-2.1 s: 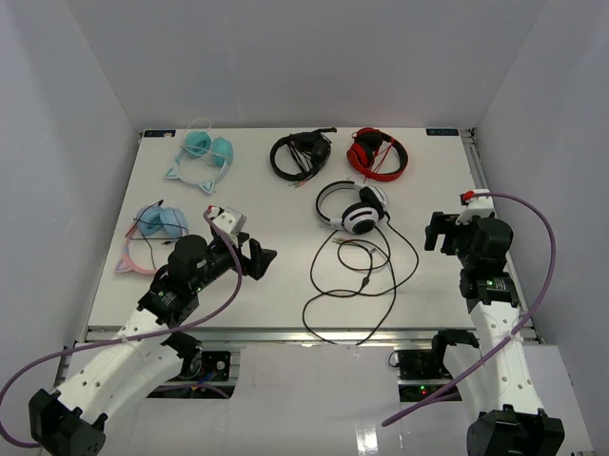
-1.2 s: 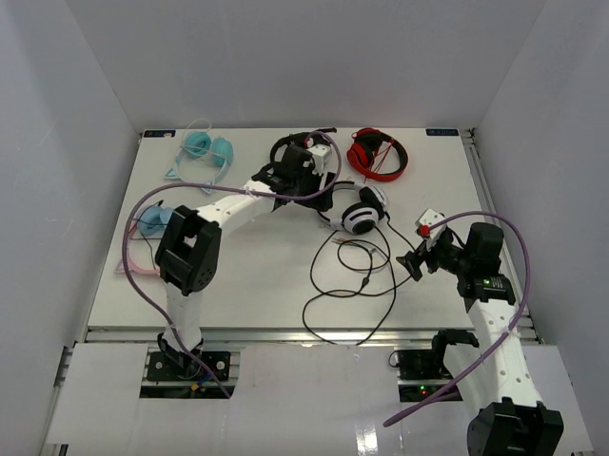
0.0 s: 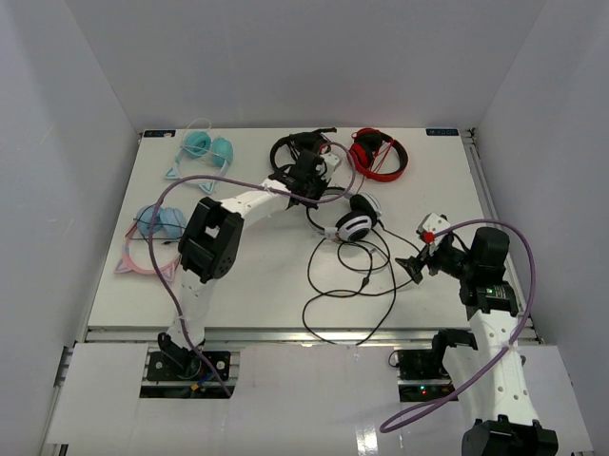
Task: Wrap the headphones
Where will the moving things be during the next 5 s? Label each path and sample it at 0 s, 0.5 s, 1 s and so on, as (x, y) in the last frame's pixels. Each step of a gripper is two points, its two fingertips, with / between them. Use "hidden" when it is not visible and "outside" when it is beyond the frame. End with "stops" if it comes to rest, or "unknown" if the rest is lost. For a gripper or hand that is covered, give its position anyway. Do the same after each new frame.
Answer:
white and black headphones: (346, 215) (278, 205) (279, 190) (283, 160) (275, 106) (273, 130) (295, 234) (316, 246) (331, 208) (350, 136) (323, 96)
robot's left gripper: (314, 200)/(314, 200) (235, 200)/(235, 200) (230, 189)/(230, 189) (249, 175)/(249, 175) (233, 135)/(233, 135) (247, 130)/(247, 130) (261, 215)/(261, 215) (286, 211)/(286, 211) (299, 180)/(299, 180) (321, 120)/(321, 120) (279, 94)/(279, 94)
robot's right gripper: (395, 257)/(415, 231) (390, 242)/(404, 212) (343, 259)/(342, 225) (331, 269)/(331, 244) (323, 246)/(323, 245) (322, 234)/(322, 233) (382, 158)/(383, 157) (371, 174)/(371, 174) (340, 226)/(342, 220) (327, 211)/(329, 190) (312, 271)/(310, 264)

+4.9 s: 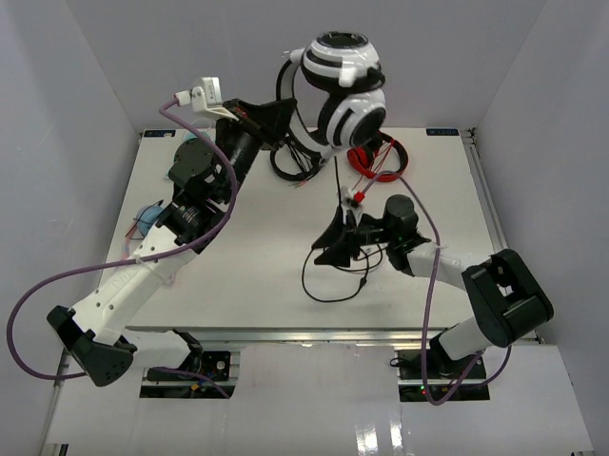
white and black headphones: (333, 97) (281, 93) (322, 229) (338, 216) (348, 154) (326, 135) (299, 176) (315, 249) (333, 250) (341, 190) (314, 93)
robot's left gripper: (292, 98)/(292, 98) (226, 109)/(226, 109) (288, 210)/(288, 210) (306, 211)/(306, 211) (309, 139)/(309, 139) (242, 86)/(242, 86) (243, 149)/(243, 149) (298, 221)/(298, 221) (314, 219)/(314, 219) (307, 172)/(307, 172) (276, 93)/(276, 93)
robot's right gripper: (313, 258)/(311, 246) (317, 247)/(317, 246) (357, 187)/(357, 186) (362, 205)/(370, 185) (322, 257)/(319, 238) (316, 268)/(314, 265) (324, 210)/(324, 210) (362, 202)/(363, 200) (351, 214)/(352, 213) (337, 226)/(339, 211) (318, 258)/(310, 241)

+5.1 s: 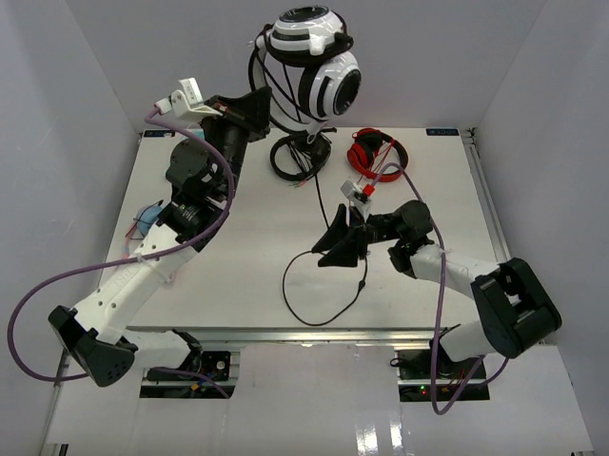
white and black headphones: (307, 72) (297, 101) (311, 198) (328, 224) (340, 181) (320, 83) (282, 114) (315, 233) (312, 212) (309, 148) (322, 139)
robot's left gripper: (268, 87)/(268, 87) (243, 108)/(243, 108) (270, 177)/(270, 177) (296, 204)/(296, 204) (314, 136)/(314, 136) (265, 76)/(265, 76) (223, 108)/(223, 108) (285, 202)/(285, 202) (272, 179)/(272, 179) (268, 147)/(268, 147) (288, 153)/(288, 153)
robot's right gripper: (317, 261)/(311, 248) (318, 214)/(318, 214) (356, 185)/(356, 184) (351, 188)/(352, 185) (316, 233)/(313, 215) (319, 258)/(315, 245) (323, 220)/(323, 220) (350, 187)/(350, 186) (348, 210)/(348, 210) (349, 223)/(349, 223) (337, 220)/(337, 219)

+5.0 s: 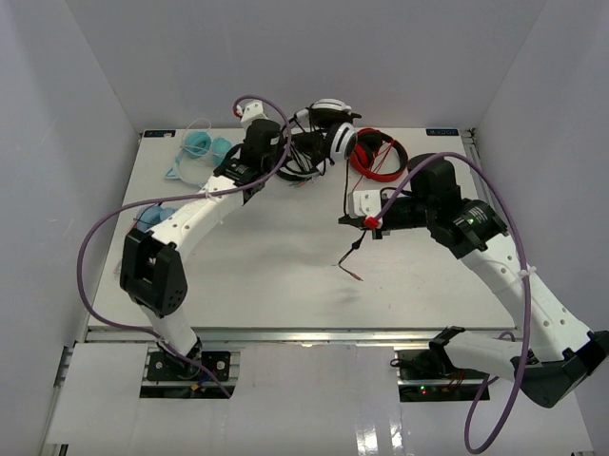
white and black headphones: (319, 137) (359, 173) (350, 139) (351, 177) (339, 229) (339, 232) (349, 215) (358, 165) (340, 143) (319, 100) (323, 131)
robot's left gripper: (284, 151)/(284, 151) (316, 175)/(316, 175) (315, 157)/(315, 157) (310, 183)/(310, 183) (303, 216)/(303, 216) (306, 216)/(306, 216) (314, 183)/(314, 183) (312, 144)/(312, 144) (293, 129)/(293, 129) (268, 108)/(268, 108) (282, 142)/(282, 142)
robot's right gripper: (337, 221)/(337, 221) (342, 203)/(342, 203) (332, 228)/(332, 228) (338, 201)/(338, 201) (359, 186)/(359, 185) (384, 176)/(385, 175) (344, 213)/(344, 212) (325, 222)/(325, 221) (326, 226)/(325, 221) (327, 230)/(326, 230) (317, 218)/(317, 218)

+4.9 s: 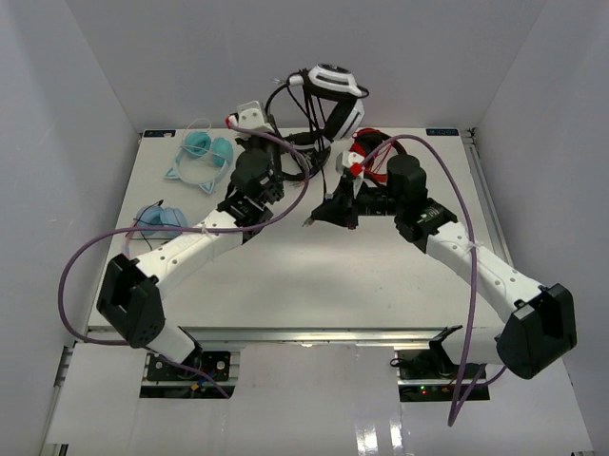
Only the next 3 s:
white and black headphones: (319, 105) (332, 197) (337, 237) (332, 255) (320, 252) (313, 238) (308, 229)
robot's left gripper: (271, 115)/(271, 115) (291, 186)/(291, 186) (312, 229)/(312, 229) (306, 235)/(306, 235) (289, 234)/(289, 234) (278, 223)/(278, 223) (257, 210)/(286, 212)
robot's right gripper: (311, 213)/(311, 213) (352, 209)/(352, 209) (350, 222)/(350, 222) (353, 229)/(353, 222) (358, 233)/(360, 206) (379, 233)/(392, 204) (393, 228)/(418, 208)

